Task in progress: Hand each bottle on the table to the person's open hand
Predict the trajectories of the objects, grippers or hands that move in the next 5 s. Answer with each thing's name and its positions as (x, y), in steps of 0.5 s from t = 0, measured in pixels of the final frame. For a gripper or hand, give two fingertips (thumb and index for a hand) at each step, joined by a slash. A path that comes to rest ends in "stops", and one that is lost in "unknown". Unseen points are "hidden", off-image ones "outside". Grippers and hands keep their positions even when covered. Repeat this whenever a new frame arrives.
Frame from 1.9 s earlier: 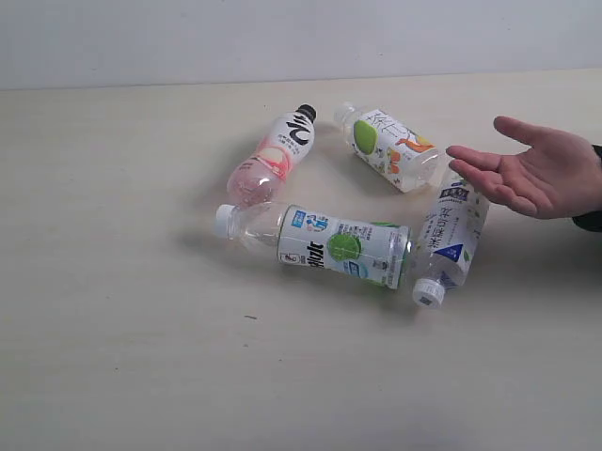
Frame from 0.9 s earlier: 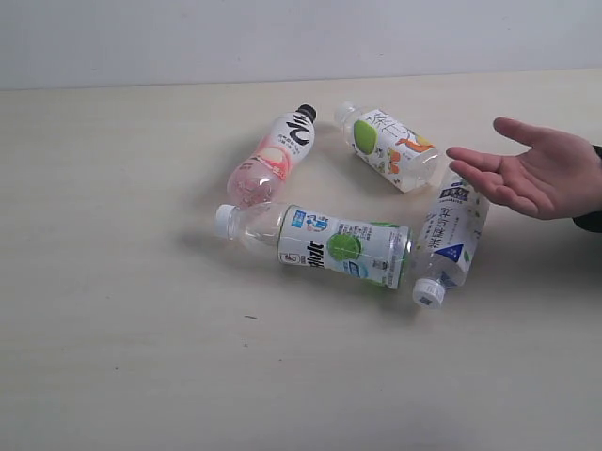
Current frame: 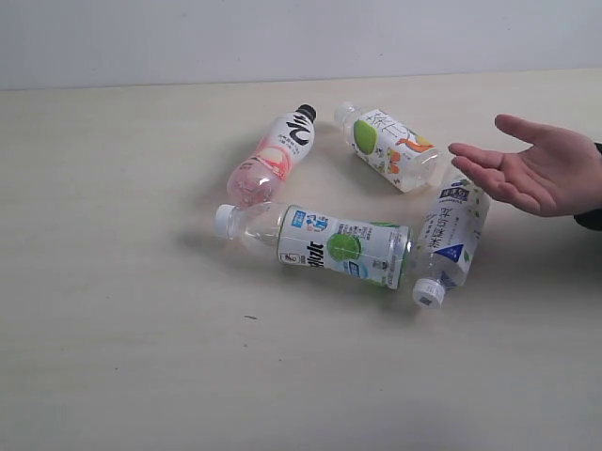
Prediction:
clear bottle with lime label: (318, 244) (318, 244) (318, 244) (318, 244) (318, 244) (318, 244) (318, 244) (318, 244) (314, 246) (339, 213) (371, 172)
robot's left gripper: outside outside outside (228, 135)/(228, 136) (301, 205)/(294, 230) (328, 162)/(318, 239) (323, 208)/(313, 279) (324, 210)/(315, 277) (322, 222)/(317, 267) (301, 216)/(303, 262) (350, 170)/(393, 201)

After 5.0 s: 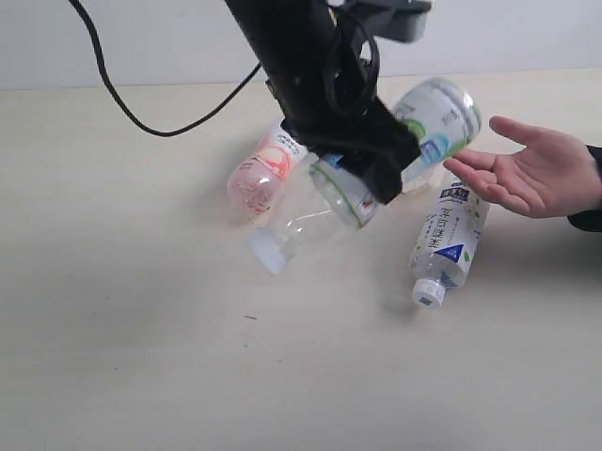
clear bottle with lime label: (371, 172) (392, 104) (437, 53) (548, 61) (549, 107) (529, 133) (516, 150) (516, 148) (515, 148) (518, 145) (535, 133)
person's hand: (490, 122)/(446, 152) (489, 117)/(442, 142) (487, 116)/(438, 138) (484, 122)/(436, 148) (484, 125)/(437, 151) (483, 132)/(432, 164) (480, 138)/(429, 173) (480, 134)/(426, 163) (482, 132)/(427, 161) (485, 129)/(430, 158) (495, 120)/(444, 145)
robot's left gripper: (350, 170)/(393, 201) (388, 79)/(458, 84) (405, 35)/(485, 36) (530, 31)/outside (521, 114)/(595, 82) (489, 161)/(551, 132) (485, 158)/(560, 130) (471, 152)/(567, 121) (434, 96)/(539, 73) (442, 81)/(445, 81) (400, 41)/(401, 41)

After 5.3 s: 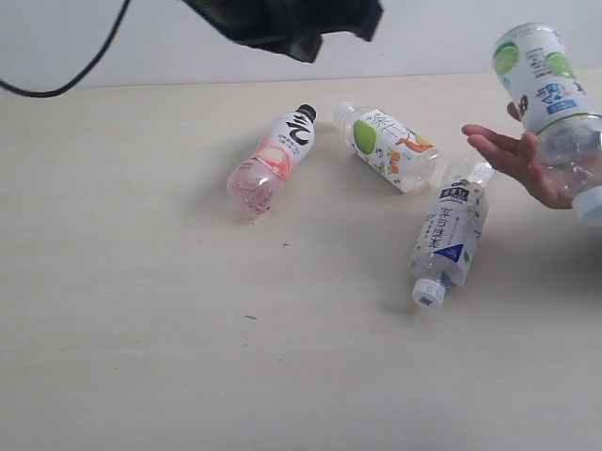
person's hand: (509, 107)/(463, 129) outside outside (570, 41)/(523, 75) (534, 53)/(490, 86) (486, 84)/(442, 113) (469, 101)/(424, 126) (469, 102)/(424, 126) (469, 101)/(425, 125) (469, 93)/(424, 113) (469, 79)/(423, 94)
robot's left gripper: (315, 47)/(316, 47) (128, 74)/(129, 75) (76, 51)/(77, 51) (20, 89)/(21, 90) (30, 120)/(31, 120) (36, 139)/(37, 139) (43, 253)/(44, 253) stops
robot's right gripper: outside outside outside outside outside outside outside outside outside outside (514, 202)/(515, 202)

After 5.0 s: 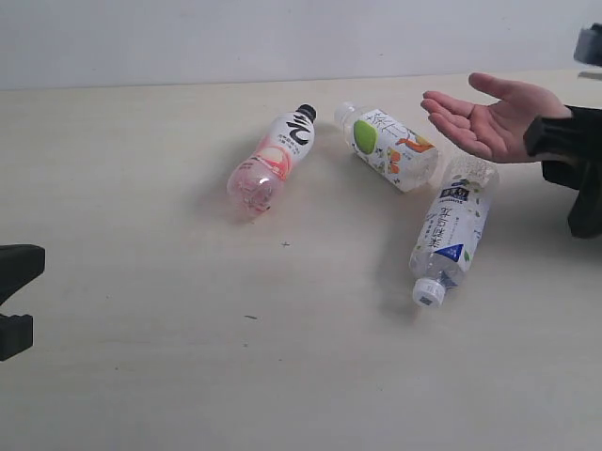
clear bottle with blue and white label: (451, 231) (451, 231) (451, 231) (451, 231) (451, 240) (456, 265) (466, 246) (478, 195) (489, 143) (489, 154) (488, 161)
person's hand: (469, 79)/(423, 94) (461, 83)/(415, 101) (459, 84)/(414, 104) (460, 85)/(414, 106) (458, 87)/(412, 109) (457, 91)/(411, 115) (457, 100)/(410, 126) (457, 111)/(411, 139) (457, 122)/(411, 152) stops
robot's right gripper: (514, 202)/(515, 202) (417, 233)/(435, 234) (367, 198)/(445, 209) (363, 217)/(434, 232) (362, 223)/(417, 242) (365, 264)/(432, 279) (384, 267)/(469, 272) (405, 96)/(475, 61) (399, 154)/(450, 116) (399, 167)/(451, 139) (398, 172)/(451, 144)

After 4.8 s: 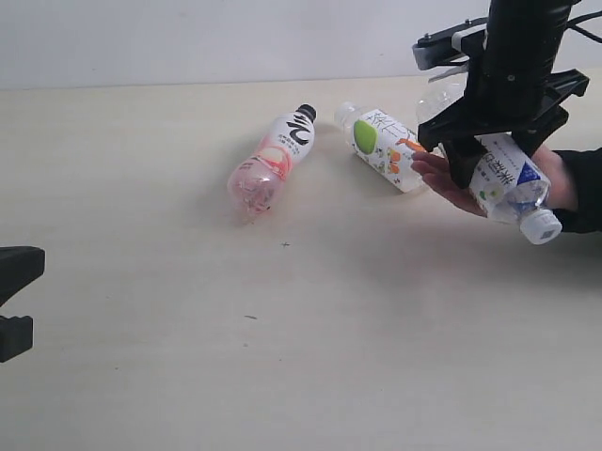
person's hand: (456, 126)/(413, 156) (456, 124)/(415, 151) outside outside outside outside outside (455, 143)/(408, 180) (434, 147)/(394, 174) (433, 144)/(387, 174) (433, 147)/(387, 177)
robot's left gripper: (43, 257)/(43, 257) (43, 257)/(43, 257) (43, 257)/(43, 257) (43, 257)/(43, 257) (43, 257)/(43, 257) (43, 257)/(43, 257) (43, 257)/(43, 257) (41, 131)/(42, 131) outside (278, 102)/(319, 114) (265, 95)/(321, 118)
robot's right gripper: (398, 172)/(450, 144) (390, 176)/(457, 140) (400, 108)/(476, 72) (421, 10)/(421, 10) (563, 69)/(564, 68) (600, 92)/outside stops

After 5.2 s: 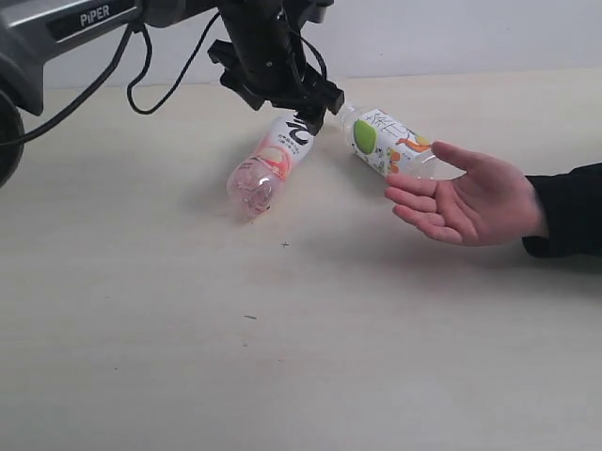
pink bottle with black cap: (273, 161) (273, 161) (271, 159) (276, 128) (312, 118) (351, 116) (371, 117) (394, 127) (426, 153) (433, 186) (451, 197)
person's hand: (433, 148)/(387, 179) (432, 149)/(386, 181) (432, 149)/(385, 182) (432, 150)/(385, 184) (432, 151)/(381, 187) (431, 154)/(377, 191) (427, 164)/(372, 200) (429, 165)/(368, 201) stops
robot's left gripper: (268, 103)/(321, 126) (257, 138)/(307, 159) (264, 153)/(297, 165) (265, 129)/(302, 137) (310, 108)/(356, 117) (332, 115)/(387, 110) (355, 130)/(406, 105) (378, 135)/(432, 108) (413, 170)/(465, 143) (415, 204)/(463, 181) (435, 209)/(484, 188)

